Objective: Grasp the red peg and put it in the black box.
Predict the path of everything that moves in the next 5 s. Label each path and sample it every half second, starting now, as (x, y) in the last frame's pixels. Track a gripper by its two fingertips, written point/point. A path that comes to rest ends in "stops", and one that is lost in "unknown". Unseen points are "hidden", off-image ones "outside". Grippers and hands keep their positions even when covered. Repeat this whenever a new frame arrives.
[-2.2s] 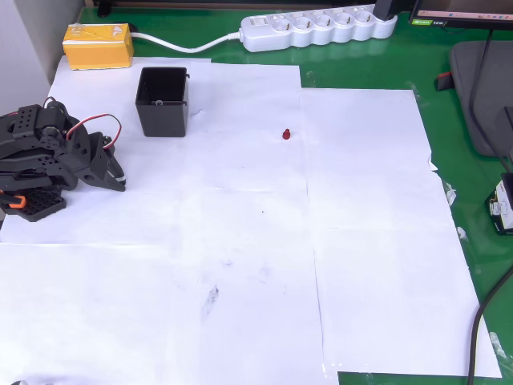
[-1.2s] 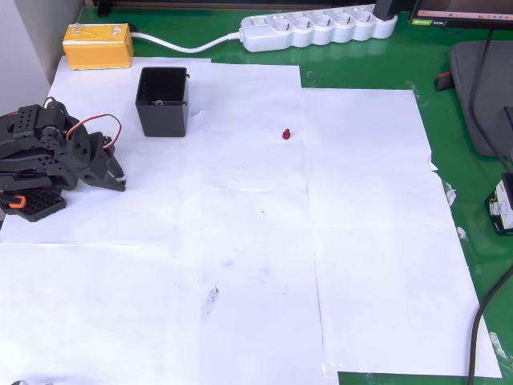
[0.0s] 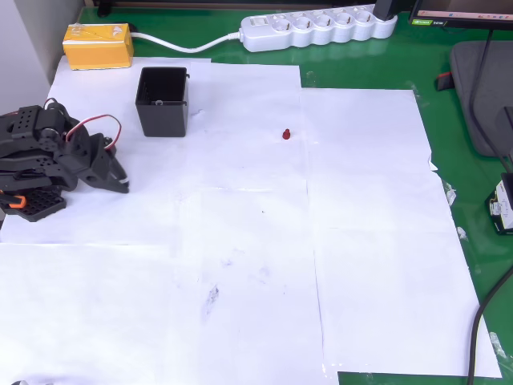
black robot gripper: (128, 192)/(128, 184) (177, 188)/(176, 182) (195, 185)/(194, 179) (212, 181)/(209, 176) (220, 175)/(217, 170) (243, 168)/(240, 163) (246, 156)/(243, 146) (256, 149)/(245, 126) (265, 148)/(245, 115) (281, 146)/(262, 113) (287, 145)/(268, 111)

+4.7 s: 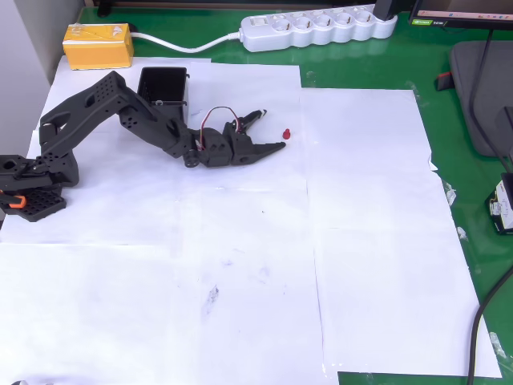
red peg: (286, 134) (286, 134) (286, 134) (286, 134) (286, 134) (286, 134) (287, 134) (288, 135) (290, 135) (273, 138) (255, 127)
black robot gripper: (285, 144)/(266, 111) (288, 145)/(269, 111) (291, 144)/(271, 111) (293, 144)/(273, 110) (293, 144)/(276, 113) (293, 144)/(283, 123) (293, 143)/(288, 130) (293, 143)/(290, 132) (294, 142)/(291, 134) (274, 146)/(274, 138) (254, 135)/(255, 127)

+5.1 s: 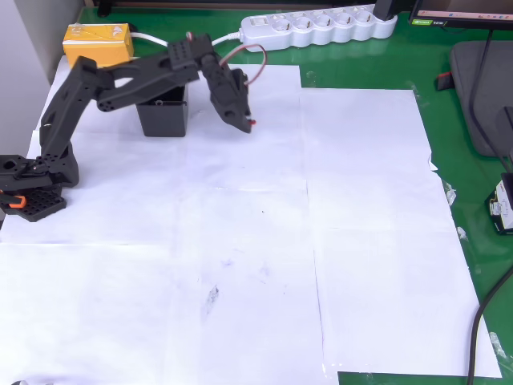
red peg: (252, 124) (220, 99) (183, 70) (166, 62) (163, 63) (163, 67) hidden hidden (170, 105) stops
black robot gripper: (250, 132)/(251, 124) (219, 108)/(219, 99) (184, 79)/(182, 70) (166, 72)/(165, 63) (163, 72)/(162, 63) (162, 78)/(161, 67) (162, 81)/(162, 67) (163, 84)/(162, 67) (164, 84)/(163, 66) (163, 89)/(163, 76) (144, 137)/(146, 128)

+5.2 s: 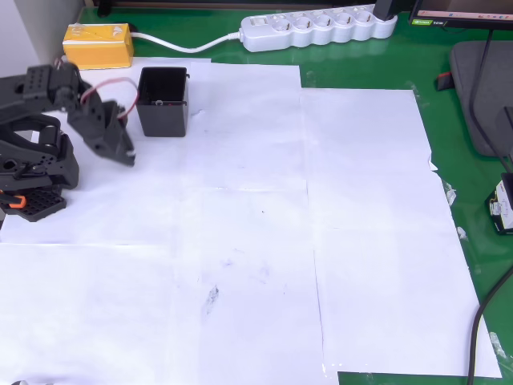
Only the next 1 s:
black robot gripper: (132, 166)/(134, 158) (129, 177)/(130, 170) (125, 189)/(126, 181)

